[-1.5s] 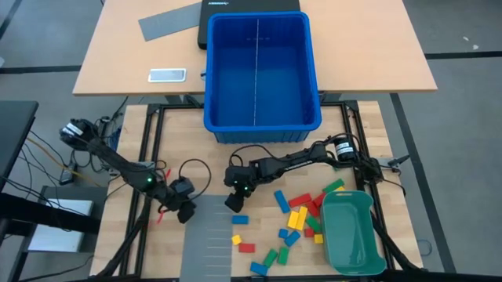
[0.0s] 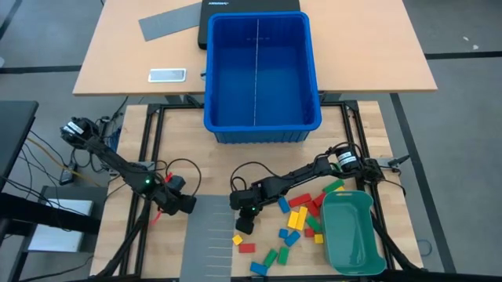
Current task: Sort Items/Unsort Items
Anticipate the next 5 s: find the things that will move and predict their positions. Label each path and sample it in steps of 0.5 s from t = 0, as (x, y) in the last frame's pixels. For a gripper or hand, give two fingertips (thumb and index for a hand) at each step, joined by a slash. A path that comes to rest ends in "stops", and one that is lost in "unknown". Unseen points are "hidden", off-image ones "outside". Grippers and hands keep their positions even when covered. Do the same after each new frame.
grey slotted divider: (207, 241) (208, 241) (209, 240) (210, 241) (212, 242) (206, 245) (205, 243) (211, 229) (207, 201) (210, 145) (213, 88)
robot's left gripper: (186, 204)/(190, 206) (192, 208)/(197, 210) (196, 206)/(200, 207) (199, 204)/(202, 206) (198, 203)/(201, 206) (205, 206)/(206, 207) (208, 202)/(208, 202) (213, 191)/(213, 191) (202, 162)/(202, 162) (184, 111)/(184, 111) (152, 69)/(152, 69)
robot's right gripper: (242, 216)/(242, 216) (238, 211)/(238, 211) (239, 212)/(239, 211) (240, 212)/(240, 212) (240, 212)/(240, 212) (236, 209)/(236, 209) (233, 209)/(234, 209) (237, 190)/(237, 189) (238, 154)/(239, 153) (251, 125)/(252, 122) (260, 94)/(261, 89)

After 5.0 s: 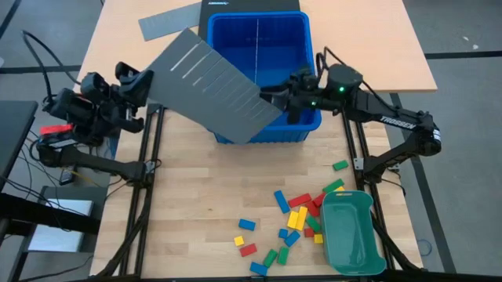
grey slotted divider: (213, 88) (224, 82) (235, 77) (243, 72) (245, 67) (261, 48) (266, 56) (266, 72) (266, 85) (265, 92) (266, 91)
robot's left gripper: (152, 69)/(152, 69) (187, 56)/(187, 56) (206, 45)/(206, 45) (201, 39)/(201, 39) (205, 38)/(205, 40) (212, 49)/(213, 51) (205, 60)/(206, 63) (188, 58)/(190, 61) (205, 59)/(209, 68) (212, 69)/(213, 78) (217, 69)/(219, 78)
robot's right gripper: (260, 94)/(261, 89) (281, 76)/(282, 68) (276, 86)/(274, 76) (263, 83)/(262, 80) (262, 78)/(262, 78) (282, 47)/(282, 47) (287, 29)/(287, 29) (282, 64)/(282, 64) (277, 83)/(277, 83) (277, 87)/(277, 87) (277, 88)/(277, 88)

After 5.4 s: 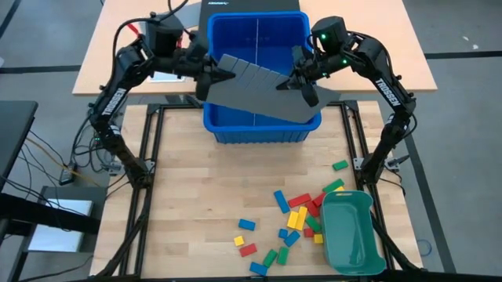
grey slotted divider: (265, 90) (265, 69) (256, 45) (254, 31) (253, 27) (241, 26) (235, 13) (234, 11) (235, 16) (244, 24) (255, 33)
hand on the left: outside outside outside outside outside (143, 268)/(145, 251) (145, 258)/(147, 240) (146, 258)/(148, 242) (150, 259)/(153, 243) (162, 248)/(168, 232) (177, 233)/(185, 218)
hand on the right: outside outside outside (391, 273)/(384, 255) (367, 278)/(361, 263) (343, 278)/(335, 263) (332, 263)/(323, 248) (348, 236)/(341, 221) (344, 233)/(335, 220) (350, 232)/(341, 219) (360, 230)/(351, 215)
robot's left gripper: (234, 72)/(235, 75) (230, 48)/(230, 48) (212, 18)/(212, 18) (207, 11)/(207, 11) (214, 8)/(214, 8) (187, 1)/(187, 1) outside outside outside (197, 15)/(197, 15) (216, 28)/(216, 28)
robot's right gripper: (277, 88)/(277, 88) (289, 68)/(289, 63) (311, 35)/(312, 30) (318, 10)/(318, 3) (310, 8)/(313, 1) (282, 2)/outside (274, 22)/(275, 16) (296, 18)/(299, 12) (291, 19)/(291, 13) (301, 8)/(301, 8) (307, 18)/(307, 18)

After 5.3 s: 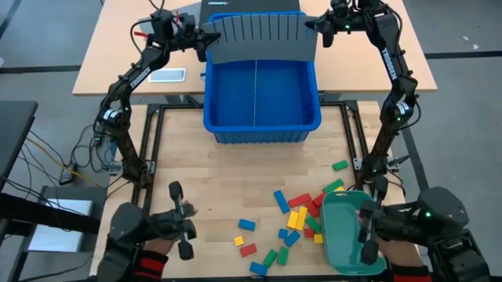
grey slotted divider: (261, 39) (260, 44) (258, 45) (258, 45) (259, 48) stops
hand on the left: (185, 225)/(195, 210) (180, 223)/(189, 208) (177, 225)/(186, 211) (177, 224)/(186, 211) (177, 224)/(184, 209) (178, 224)/(184, 209) (178, 224)/(184, 209) (178, 224)/(184, 209) (178, 224)/(184, 208) (178, 222)/(184, 206) (178, 220)/(185, 203)
robot's left gripper: (220, 34)/(220, 34) (217, 40)/(217, 40) (215, 41)/(215, 41) (215, 42)/(215, 42) (216, 45)/(216, 45) (216, 45)/(216, 45) (216, 48)/(216, 48) (216, 48)/(216, 48) (216, 48)/(216, 48) (217, 43)/(217, 43) (216, 41)/(216, 41)
robot's right gripper: (307, 23)/(307, 23) (305, 29)/(305, 29) (303, 30)/(303, 30) (303, 29)/(303, 29) (305, 35)/(305, 35) (306, 40)/(306, 40) (306, 42)/(306, 42) (307, 40)/(307, 40) (307, 41)/(307, 41) stops

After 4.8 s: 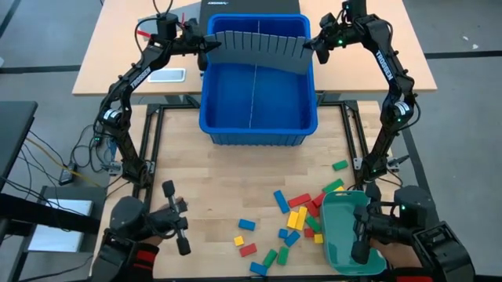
grey slotted divider: (257, 51) (258, 52) (258, 52) (258, 55) (257, 58) (258, 60) (258, 63) stops
hand on the left: (177, 220)/(186, 203) (178, 221)/(184, 204) (179, 222)/(183, 206) (179, 222)/(183, 206) (179, 223)/(182, 206) (181, 228)/(178, 205) (183, 232)/(174, 203) (184, 235)/(170, 202) (181, 236)/(165, 203) (173, 240)/(152, 206) (168, 242)/(144, 214)
hand on the right: (366, 237)/(358, 219) (365, 235)/(357, 218) (364, 233)/(357, 216) (362, 234)/(355, 216) (359, 236)/(352, 217) (357, 239)/(352, 218) (354, 242)/(351, 220) (356, 247)/(356, 221) (360, 250)/(363, 220) (359, 249)/(362, 219) (352, 247)/(356, 220)
robot's left gripper: (216, 40)/(216, 40) (217, 49)/(217, 49) (217, 48)/(217, 48) (217, 48)/(217, 48) (217, 52)/(217, 52) (218, 63)/(218, 63) (218, 66)/(218, 67) (217, 58)/(219, 61) (216, 60)/(218, 63) (208, 55)/(211, 59) (199, 46)/(202, 49)
robot's right gripper: (308, 45)/(308, 45) (307, 46)/(307, 46) (306, 40)/(306, 40) (307, 39)/(307, 39) (305, 52)/(305, 52) (305, 54)/(305, 54) (303, 60)/(304, 59) (306, 55)/(308, 51) (307, 51)/(310, 47) (306, 49)/(309, 45) (306, 46)/(308, 44)

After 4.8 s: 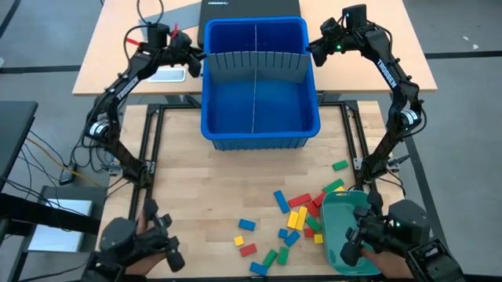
hand on the left: (166, 245)/(144, 211) (172, 237)/(144, 218) (189, 238)/(166, 217) (199, 239)/(177, 216) (199, 238)/(178, 216) (199, 239)/(178, 216) (199, 241)/(178, 217) (199, 242)/(179, 219) (192, 248)/(166, 213) (200, 259)/(182, 219) (198, 259)/(180, 220)
hand on the right: (359, 249)/(362, 219) (342, 245)/(348, 220) (326, 244)/(334, 221) (319, 244)/(328, 222) (318, 244)/(327, 222) (319, 246)/(329, 224) (321, 247)/(331, 225) (322, 249)/(333, 227) (326, 252)/(339, 228) (314, 270)/(322, 249) (296, 276)/(306, 257)
robot's left gripper: (203, 51)/(206, 55) (199, 29)/(199, 29) (215, 37)/(215, 37) (223, 47)/(223, 47) (223, 50)/(223, 50) (222, 51)/(222, 51) (221, 60)/(221, 60) (222, 58)/(222, 58) (224, 46)/(225, 47) (233, 47)/(235, 49) (233, 47)/(233, 48)
robot's right gripper: (306, 48)/(309, 45) (297, 38)/(297, 38) (288, 39)/(288, 39) (285, 47)/(285, 47) (285, 49)/(285, 49) (285, 52)/(285, 52) (285, 51)/(285, 51) (289, 50)/(289, 50) (290, 43)/(292, 42) (275, 53)/(279, 50) (266, 72)/(271, 70)

